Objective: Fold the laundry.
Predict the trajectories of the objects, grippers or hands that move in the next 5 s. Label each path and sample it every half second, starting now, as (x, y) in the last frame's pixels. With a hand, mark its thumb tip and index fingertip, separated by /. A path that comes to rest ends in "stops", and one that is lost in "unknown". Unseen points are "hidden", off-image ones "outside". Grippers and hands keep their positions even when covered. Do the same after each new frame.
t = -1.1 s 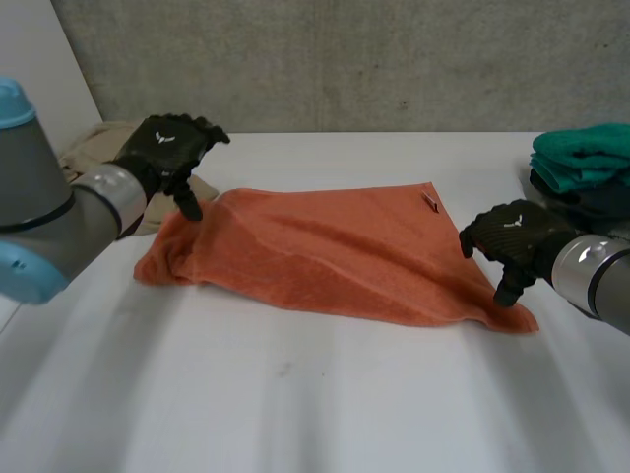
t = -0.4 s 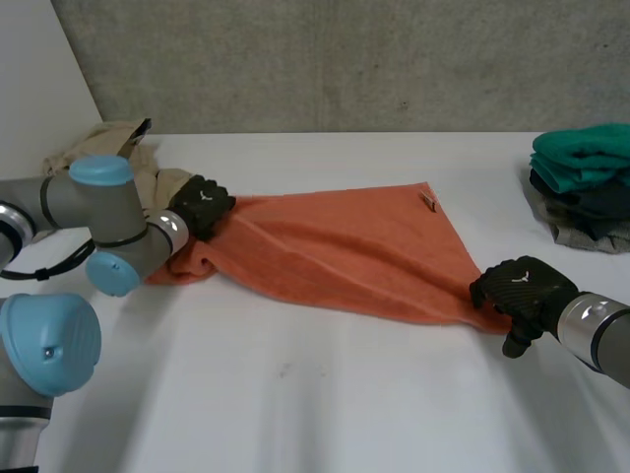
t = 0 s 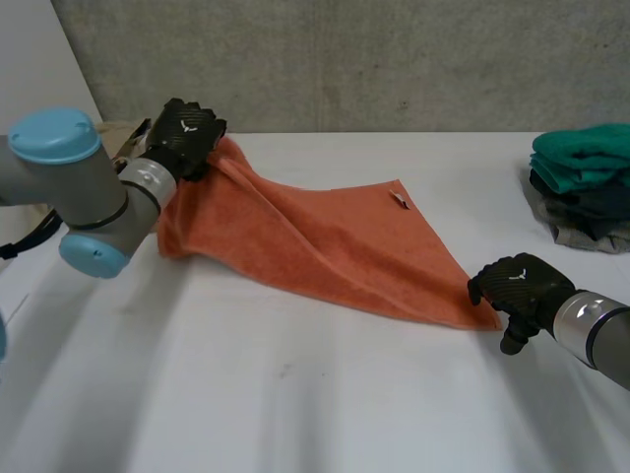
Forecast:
orange towel: (313, 242) (321, 250) (321, 250) (295, 241) (268, 232) (256, 218) (253, 200) (300, 255) (328, 139) (337, 119) (356, 260)
left robot hand: (204, 171)/(222, 132) (197, 218)/(220, 171) (197, 223)/(218, 177) (180, 178)/(191, 144) (162, 134)/(165, 110) (146, 86)/(148, 68) (130, 35)/(137, 21) (146, 141)/(152, 125) outside outside (148, 329)/(159, 307)
right robot hand: (507, 350)/(475, 303) (504, 355)/(471, 307) (503, 359)/(471, 312) (469, 348)/(444, 296) (435, 337)/(417, 279) (435, 312)/(425, 263) (459, 279)/(457, 247) (521, 248)/(511, 225) outside outside (571, 310)/(553, 290)

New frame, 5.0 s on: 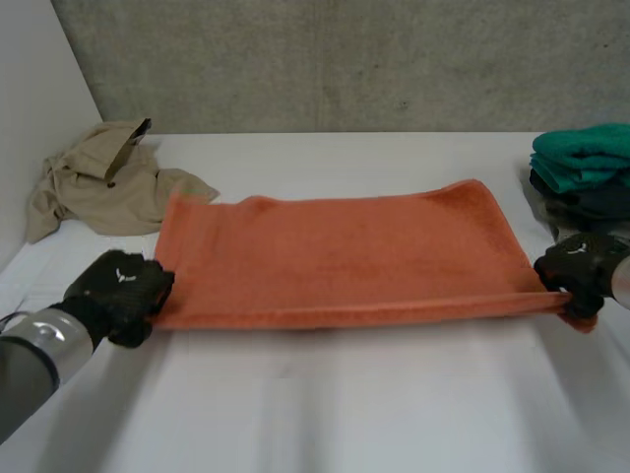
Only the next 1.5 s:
orange towel: (356, 260) (342, 232) (305, 37) (337, 244)
left robot hand: (148, 329)/(159, 307) (132, 400)/(151, 378) outside (119, 296)/(132, 272)
right robot hand: (571, 310)/(553, 290) (608, 263)/(580, 241) (602, 28)/(595, 12) (583, 268)/(560, 244)

